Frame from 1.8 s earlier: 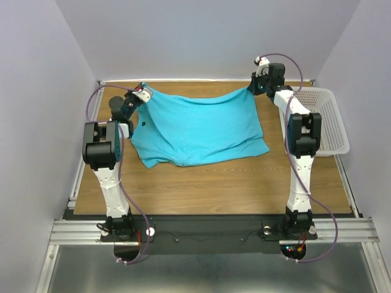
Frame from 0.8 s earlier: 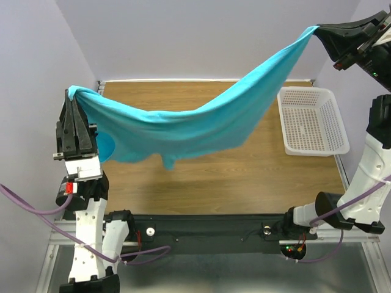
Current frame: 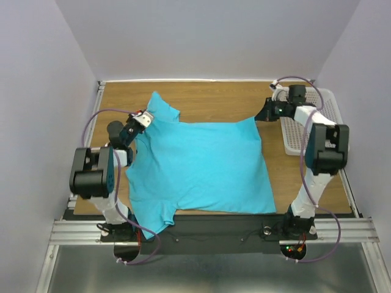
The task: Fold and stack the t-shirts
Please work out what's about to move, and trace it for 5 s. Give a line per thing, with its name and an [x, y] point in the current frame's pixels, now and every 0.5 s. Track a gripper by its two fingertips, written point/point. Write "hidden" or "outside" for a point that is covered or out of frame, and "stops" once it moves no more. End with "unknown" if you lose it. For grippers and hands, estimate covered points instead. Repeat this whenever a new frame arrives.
turquoise t-shirt: [195, 165] [192, 150] [189, 143] [188, 141] [187, 140] [187, 140] [186, 140] [183, 136] [180, 135] [180, 137] [183, 133]
robot's left gripper: [147, 110]/[147, 110] [145, 94]/[145, 94] [143, 94]/[143, 94] [135, 96]/[135, 96] [136, 96]/[136, 96] [135, 92]/[135, 92] [134, 93]/[134, 93] [129, 85]/[129, 85] [133, 95]/[133, 95] [130, 98]/[130, 98] [124, 100]/[124, 100]
robot's right gripper: [254, 118]/[254, 118] [249, 104]/[249, 104] [251, 104]/[251, 104] [251, 103]/[251, 103] [250, 100]/[250, 100] [249, 97]/[249, 97] [249, 99]/[249, 99] [249, 99]/[249, 99] [246, 100]/[246, 100] [246, 100]/[246, 100] [251, 96]/[251, 96]

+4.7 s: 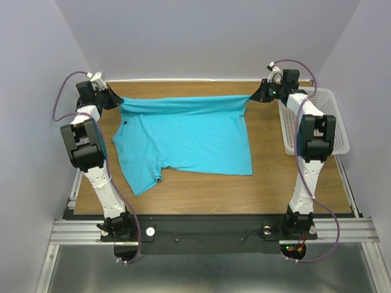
turquoise t-shirt: [180, 137] [185, 129] [186, 100] [188, 105] [188, 108] [188, 121] [189, 127] stops
robot's left gripper: [123, 100]/[123, 100] [121, 90]/[121, 90] [108, 60]/[108, 60] [106, 53]/[106, 53] [113, 58]/[113, 58] [129, 97]/[129, 97] [142, 120]/[142, 120] [145, 129]/[145, 129] [143, 129]/[144, 128] [137, 124]/[141, 121] [137, 123]/[141, 118]
robot's right gripper: [250, 98]/[250, 98] [259, 80]/[259, 80] [294, 35]/[294, 35] [298, 40]/[298, 40] [284, 52]/[284, 52] [265, 92]/[265, 92] [260, 121]/[260, 121] [260, 125]/[260, 125] stops

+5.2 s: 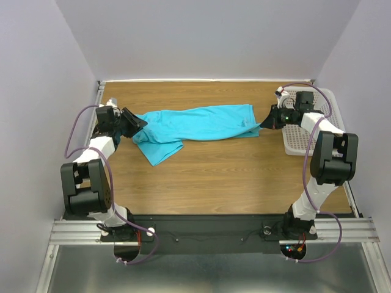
robot's left gripper: [142, 127]/[147, 123] [139, 129]/[145, 125] [139, 127]/[145, 124] [149, 133]/[149, 133] [146, 142]/[154, 142] [133, 140]/[138, 128] [141, 153]/[140, 144] [142, 156]/[140, 147] [144, 158]/[143, 150] [146, 155]/[145, 151] [146, 143]/[146, 143]

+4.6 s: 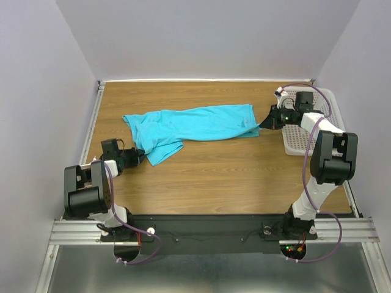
turquoise t-shirt: [189, 128] [188, 123] [190, 106] [201, 70] [199, 94] [191, 134] [191, 144] [190, 139] stops
robot's left gripper: [147, 153]/[146, 151] [142, 136]/[142, 136] [120, 76]/[120, 76] [79, 38]/[79, 38] [78, 41]/[78, 41] [122, 100]/[122, 100] [137, 108]/[137, 108] [128, 105]/[128, 105] [129, 100]/[129, 100] [130, 104]/[130, 104] [126, 108]/[126, 108]
robot's right gripper: [259, 126]/[259, 126] [260, 126]/[260, 126] [280, 60]/[280, 60] outside [331, 11]/[331, 11] [257, 92]/[257, 92] [248, 102]/[248, 102] [250, 97]/[250, 97] [251, 99]/[251, 99] [250, 100]/[250, 100] [253, 102]/[253, 102]

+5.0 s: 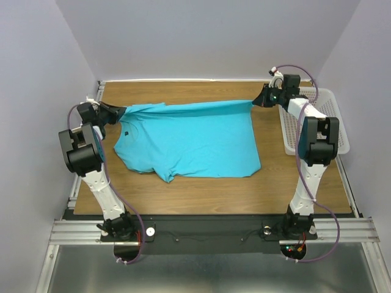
robot's left gripper: [126, 108]/[126, 108] [126, 112]/[126, 112] [126, 118]/[126, 118] [126, 122]/[126, 122] [124, 127]/[126, 124] [122, 129]/[125, 126] [121, 127]/[124, 123] [118, 107]/[122, 104] [131, 101]/[135, 98] [131, 110]/[136, 107] [140, 110]/[141, 109]
robot's right gripper: [253, 102]/[253, 102] [253, 110]/[253, 110] [253, 114]/[253, 114] [253, 117]/[253, 117] [254, 116]/[257, 116] [253, 120]/[257, 120] [252, 120]/[255, 119] [250, 117]/[253, 117] [250, 114]/[254, 114] [249, 120]/[253, 119] [249, 123]/[253, 122]

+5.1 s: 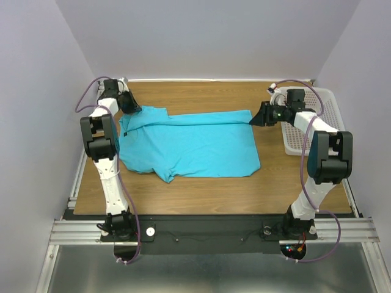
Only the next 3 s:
robot's left gripper: [141, 109]/[141, 109] [142, 103]/[142, 103] [148, 140]/[148, 139] [118, 119]/[133, 115] [136, 136]/[148, 130] [114, 120]/[132, 114] [115, 122]/[134, 117]
robot's right gripper: [249, 123]/[253, 122] [252, 120]/[256, 120] [253, 122]/[257, 121] [252, 125]/[256, 124] [253, 127]/[260, 125] [276, 102]/[297, 100] [287, 108]/[309, 110]

